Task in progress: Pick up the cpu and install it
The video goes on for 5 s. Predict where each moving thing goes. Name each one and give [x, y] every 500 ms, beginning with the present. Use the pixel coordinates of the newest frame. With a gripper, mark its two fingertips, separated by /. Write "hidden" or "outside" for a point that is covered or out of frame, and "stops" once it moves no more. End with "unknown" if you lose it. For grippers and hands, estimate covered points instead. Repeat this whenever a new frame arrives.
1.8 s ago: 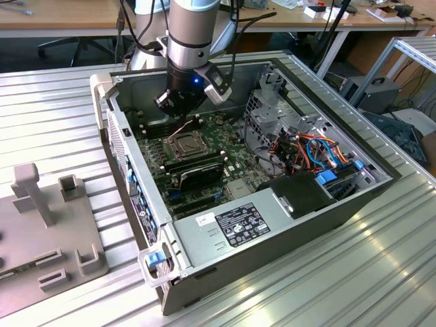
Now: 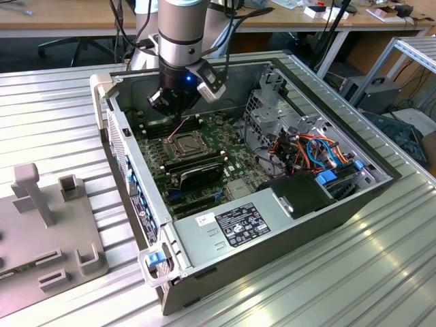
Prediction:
gripper: [177, 121]/[176, 122] [177, 122]/[177, 122] [179, 123]/[179, 123] [180, 124]/[180, 124] [180, 126]/[180, 126] [181, 126]/[181, 126] [182, 126]/[181, 126] [182, 127]/[182, 127] stops

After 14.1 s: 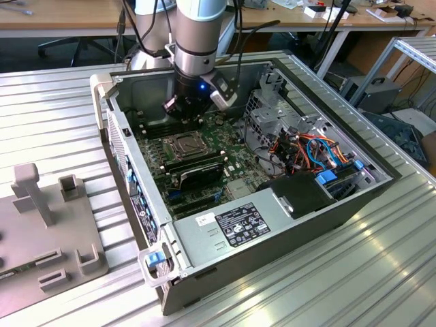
gripper: [189, 127]/[188, 127] [189, 127]/[189, 127] [190, 128]/[190, 128] [189, 128]/[188, 129] [188, 130]/[188, 130] [189, 133]/[189, 133] [191, 136]/[191, 136] [192, 138]/[192, 138] stops

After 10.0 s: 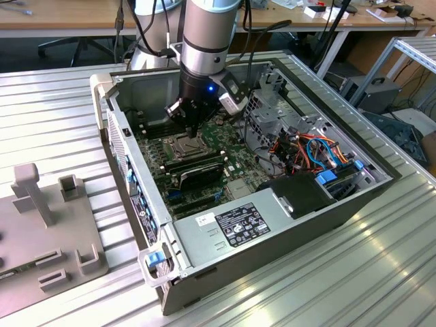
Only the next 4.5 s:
gripper: [192, 135]/[192, 135] [192, 134]/[192, 135] [193, 135]/[193, 135] [194, 137]/[194, 137] [195, 139]/[195, 140] [196, 141]/[196, 141] stops

